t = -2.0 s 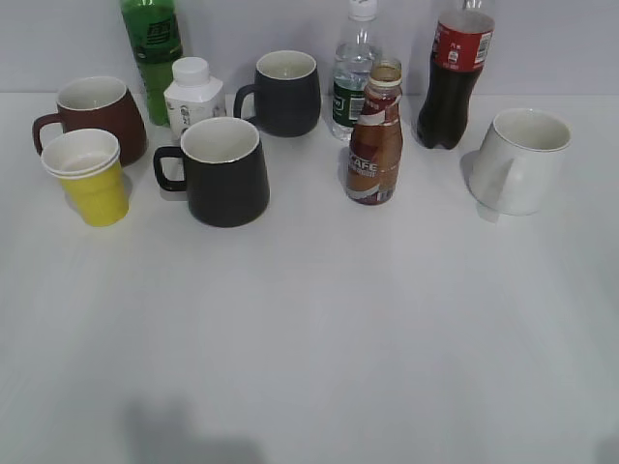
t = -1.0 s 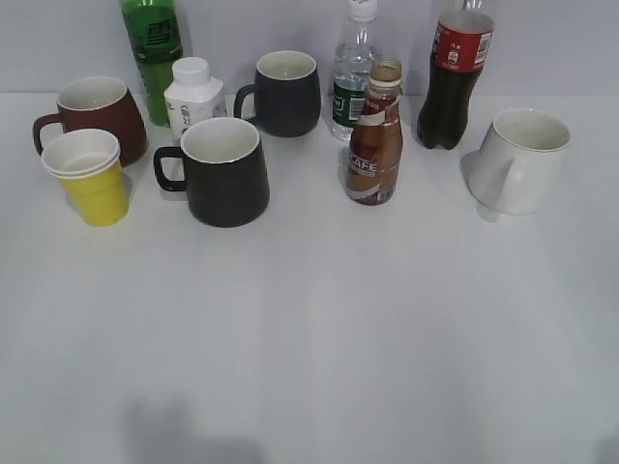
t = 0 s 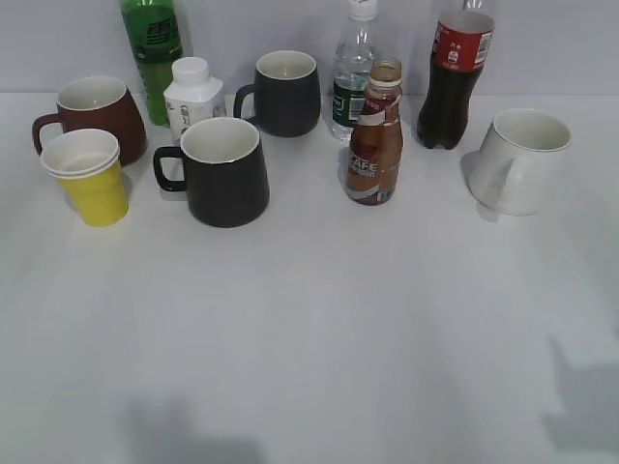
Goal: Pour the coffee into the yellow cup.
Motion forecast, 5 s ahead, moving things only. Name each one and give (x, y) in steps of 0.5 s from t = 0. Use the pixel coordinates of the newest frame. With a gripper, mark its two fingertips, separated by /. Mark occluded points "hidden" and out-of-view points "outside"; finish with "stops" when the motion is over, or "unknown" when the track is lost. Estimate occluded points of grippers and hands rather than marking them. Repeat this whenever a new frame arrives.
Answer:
yellow paper cup: (88, 177) (88, 177) (88, 177) (88, 177) (88, 176) (87, 176) (85, 176) (84, 186) (103, 197) (140, 219) (178, 242)
brown coffee bottle: (375, 137) (375, 137) (375, 137) (375, 137) (375, 137) (375, 137) (375, 137) (374, 134) (372, 128) (357, 113) (342, 99)
robot's left gripper: outside outside outside/(41, 222) (29, 216)/(86, 224) (62, 185)/(115, 191) (88, 189)/(131, 193) (90, 187)/(128, 191) (85, 200)/(123, 205) (117, 213)/(151, 226) (176, 245)/(202, 268) (200, 255)/(223, 281)
robot's right gripper: outside outside outside (508, 157)/(563, 147) (452, 166)/(500, 155) (397, 145)/(438, 131) (361, 166)/(404, 146) (347, 152)/(389, 136) (340, 149)/(374, 138) (328, 153)/(359, 134) (313, 134)/(337, 94)

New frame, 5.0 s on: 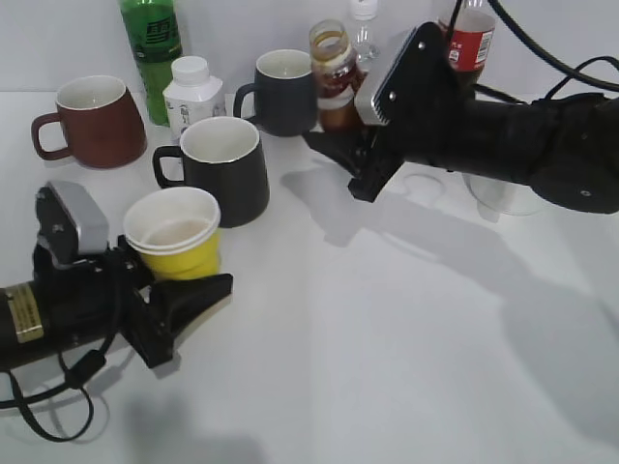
yellow paper cup: (178, 242) (221, 235) (268, 240) (287, 224) stops
brown coffee bottle: (342, 99) (336, 122) (339, 134) (342, 136) (343, 131) (345, 128) (347, 124) stops
robot's left gripper: (200, 255)/(223, 281) (244, 246)/(266, 275) (279, 252)/(301, 285) (296, 234)/(319, 267) stops
robot's right gripper: (313, 134)/(337, 94) (310, 160)/(324, 112) (314, 162)/(322, 112) (319, 160)/(321, 109) (325, 150)/(323, 100) (332, 140)/(328, 91) (336, 132)/(331, 84) (337, 129)/(332, 81) stops

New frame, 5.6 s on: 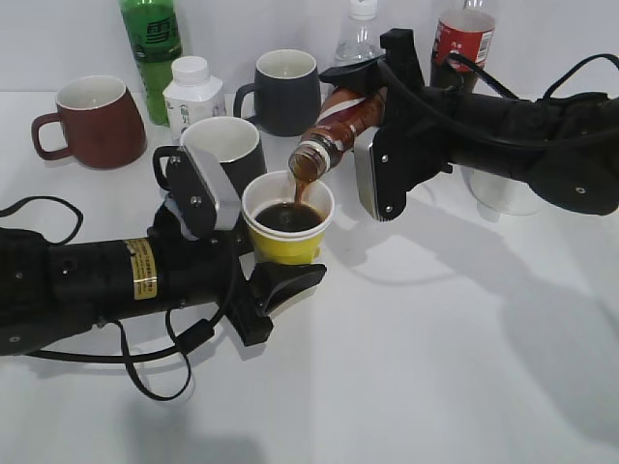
yellow paper cup: (287, 226) (287, 224) (254, 213) (199, 199) (108, 167) (70, 148) (79, 151) (89, 171) (90, 177) stops
brown coffee bottle: (348, 120) (344, 112) (349, 95) (362, 75) (371, 90) (368, 106) (367, 114) (367, 114) (367, 114) (359, 130) (361, 139)
robot's left gripper: (294, 238)/(317, 271) (294, 237)/(317, 269) (282, 230)/(306, 260) (218, 215)/(244, 242) (128, 186)/(160, 204) (69, 164)/(107, 174) (91, 169)/(126, 177) (98, 185)/(133, 193) (93, 181)/(138, 192) (76, 195)/(125, 205) (38, 228)/(90, 231)
robot's right gripper: (337, 124)/(330, 78) (330, 127)/(332, 76) (321, 124)/(342, 79) (327, 106)/(360, 79) (332, 103)/(367, 85) (329, 135)/(363, 118) (329, 137)/(362, 120) (329, 137)/(362, 120) (329, 137)/(362, 120) (321, 151)/(353, 134) (320, 159)/(357, 140)

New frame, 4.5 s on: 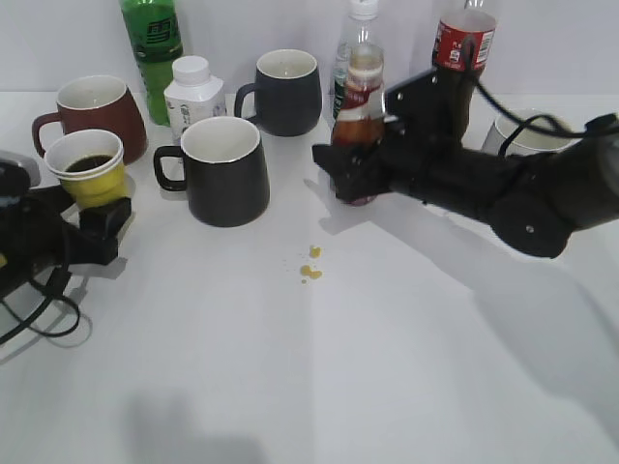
brown coffee bottle: (359, 130) (361, 139) (363, 144) stops
robot's left gripper: (77, 194)/(125, 204) (39, 226)/(91, 231) (2, 233)/(57, 227) outside outside stops
robot's right gripper: (322, 148)/(354, 131) (321, 159)/(356, 141) (330, 161)/(373, 141) (363, 206)/(407, 189) (461, 176)/(510, 167) outside outside stops

